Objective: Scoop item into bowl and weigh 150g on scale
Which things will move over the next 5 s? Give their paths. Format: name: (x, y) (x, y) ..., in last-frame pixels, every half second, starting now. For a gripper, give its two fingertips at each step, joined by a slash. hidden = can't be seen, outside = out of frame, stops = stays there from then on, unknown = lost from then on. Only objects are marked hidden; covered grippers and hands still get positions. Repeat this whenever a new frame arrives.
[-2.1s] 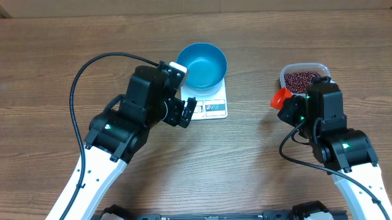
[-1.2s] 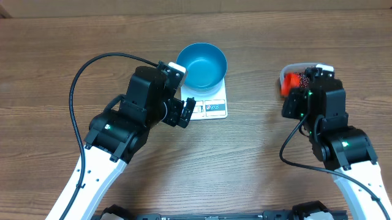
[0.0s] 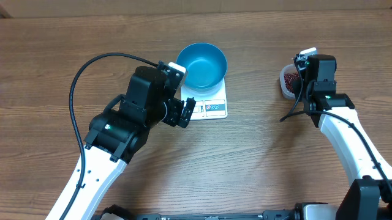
red measuring scoop: (312, 78) (313, 79) (318, 80) (316, 81) (311, 81) (307, 85) (304, 85) stops
robot's right gripper: (311, 78)/(311, 78) (313, 82)/(313, 82) (317, 85)/(317, 85) (309, 87)/(309, 87) (301, 89)/(301, 89) (306, 89)/(306, 89) (305, 89)/(305, 89) (305, 88)/(305, 88) (311, 90)/(311, 90) (310, 92)/(310, 92) (314, 91)/(314, 91)

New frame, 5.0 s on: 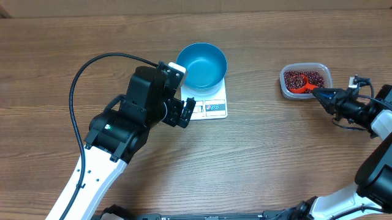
red measuring scoop: (302, 84) (307, 83) (309, 80) (301, 74) (268, 63) (244, 58) (230, 58) (217, 58) (216, 57) (213, 59) (216, 55)
robot's right gripper: (314, 91)/(314, 91) (322, 92)/(322, 92) (326, 89)/(326, 89) (315, 84)/(315, 84) (282, 69)/(282, 69) (261, 63)/(261, 63) (243, 65)/(243, 65) (229, 64)/(229, 64) (231, 64)/(231, 64) (227, 66)/(227, 66) (226, 66)/(226, 66)

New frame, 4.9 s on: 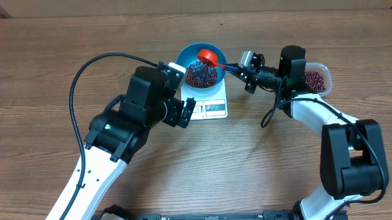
red measuring scoop: (211, 59) (234, 39) (257, 19) (282, 8) (311, 33) (321, 56) (318, 71) (325, 76) (323, 79) (319, 82) (315, 84)
robot's right gripper: (226, 67)/(226, 66) (227, 59)/(227, 59) (245, 34)/(245, 34) (303, 3)/(303, 3) (338, 29)/(338, 29) (327, 55)/(327, 55) (322, 66)/(322, 66) (327, 70)/(327, 70) (325, 73)/(325, 73) (319, 79)/(319, 79) (311, 80)/(311, 80)

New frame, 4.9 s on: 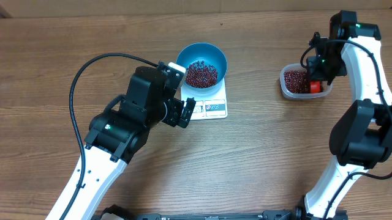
red measuring scoop: (315, 84) (311, 84) (308, 81) (305, 81) (304, 81) (305, 82) (305, 82) (305, 82) (306, 84) (309, 83) (308, 80)
robot's right gripper: (312, 80)/(312, 80) (308, 78)/(308, 78) (311, 76)/(311, 76) (307, 78)/(307, 78) (311, 80)/(311, 80) (313, 83)/(313, 83) (316, 86)/(316, 86) (315, 85)/(315, 85) (319, 87)/(319, 87) (323, 86)/(323, 86) (323, 82)/(323, 82)

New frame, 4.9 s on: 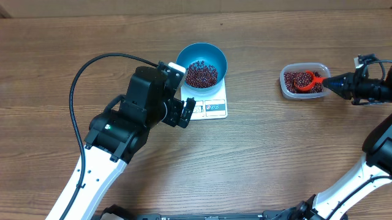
red measuring scoop: (308, 81) (307, 79) (306, 76) (305, 71) (304, 67) (277, 62) (256, 62) (233, 61) (224, 59) (215, 58) (212, 61)
robot's right gripper: (324, 83)/(324, 83) (323, 82)/(323, 82) (322, 80)/(322, 80) (322, 76)/(322, 76) (322, 73)/(322, 73) (294, 67)/(294, 67) (273, 65)/(273, 65) (251, 62)/(251, 62) (239, 57)/(239, 57) (229, 57)/(229, 57) (225, 60)/(225, 60)

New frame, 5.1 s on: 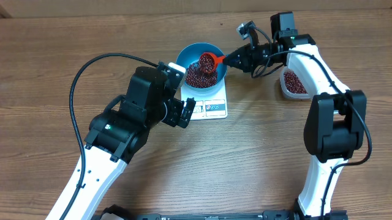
red measuring scoop: (212, 62) (211, 59) (209, 65) (212, 56) (216, 52) (262, 52) (308, 51) hidden (311, 79) (309, 82) (307, 84)
robot's right gripper: (225, 61)/(225, 61) (224, 60)/(224, 60) (217, 68)/(217, 68) (221, 57)/(221, 57) (223, 56)/(223, 56) (269, 41)/(269, 41) (315, 61)/(315, 61) (316, 69)/(316, 69) (312, 73)/(312, 73) (310, 82)/(310, 82) (307, 83)/(307, 83)

